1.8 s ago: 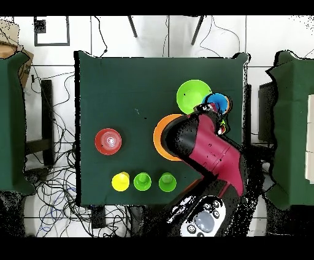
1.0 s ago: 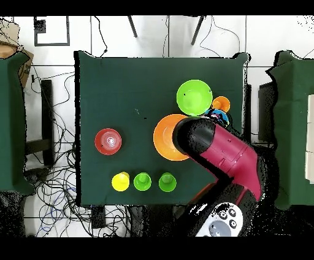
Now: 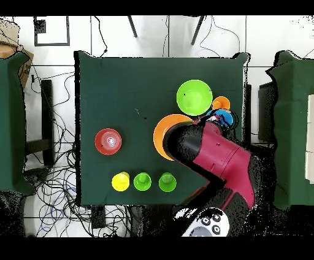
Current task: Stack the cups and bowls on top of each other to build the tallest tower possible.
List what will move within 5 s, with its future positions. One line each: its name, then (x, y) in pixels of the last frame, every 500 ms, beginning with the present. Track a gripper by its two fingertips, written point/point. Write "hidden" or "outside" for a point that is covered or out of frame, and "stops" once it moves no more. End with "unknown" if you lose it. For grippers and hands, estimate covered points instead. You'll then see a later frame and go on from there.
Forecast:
blue cup: (221, 121) (228, 111) (231, 105) (235, 99) (237, 96) (235, 100) (232, 104) (222, 102) (203, 102) (196, 106) (195, 112)
gripper: (229, 130)/(229, 130) (239, 120)/(239, 120) (242, 112)/(242, 112) (245, 108)/(245, 108) (247, 103)/(247, 103) (244, 107)/(244, 107) (240, 112)/(240, 112) (230, 109)/(230, 109) (211, 109)/(211, 109) (197, 114)/(197, 114) (205, 120)/(205, 120)

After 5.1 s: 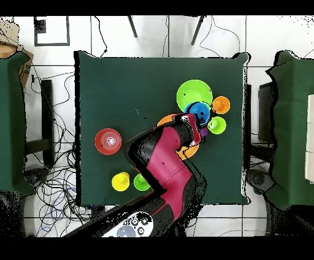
blue cup: (199, 113) (206, 120) (204, 119) (203, 119) (201, 120) (200, 117) (200, 119) (192, 121) (178, 126) (178, 127) (184, 127)
gripper: (209, 123)/(209, 123) (213, 128)/(213, 128) (212, 127)/(212, 127) (210, 128)/(210, 128) (208, 127)/(208, 127) (207, 124)/(207, 124) (206, 126)/(206, 126) (196, 129)/(196, 129) (182, 134)/(182, 134) (182, 134)/(182, 134) (189, 134)/(189, 134)

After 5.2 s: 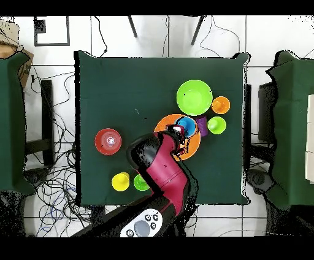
blue cup: (185, 127) (183, 128) (179, 130) (183, 129) (183, 131) (182, 131) stops

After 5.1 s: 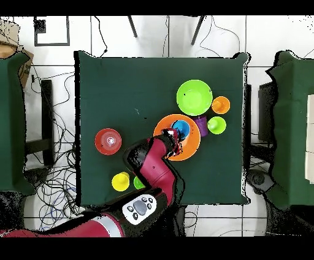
gripper: (186, 136)/(186, 136) (186, 137)/(186, 137) (184, 139)/(184, 139) (181, 139)/(181, 139) (186, 141)/(186, 141) stops

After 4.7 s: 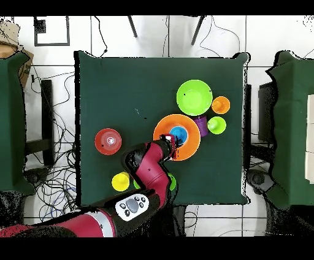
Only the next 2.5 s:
gripper: (184, 142)/(184, 142) (184, 142)/(184, 142) (184, 142)/(184, 142) (184, 138)/(184, 145) (184, 138)/(184, 148) (184, 139)/(185, 148)

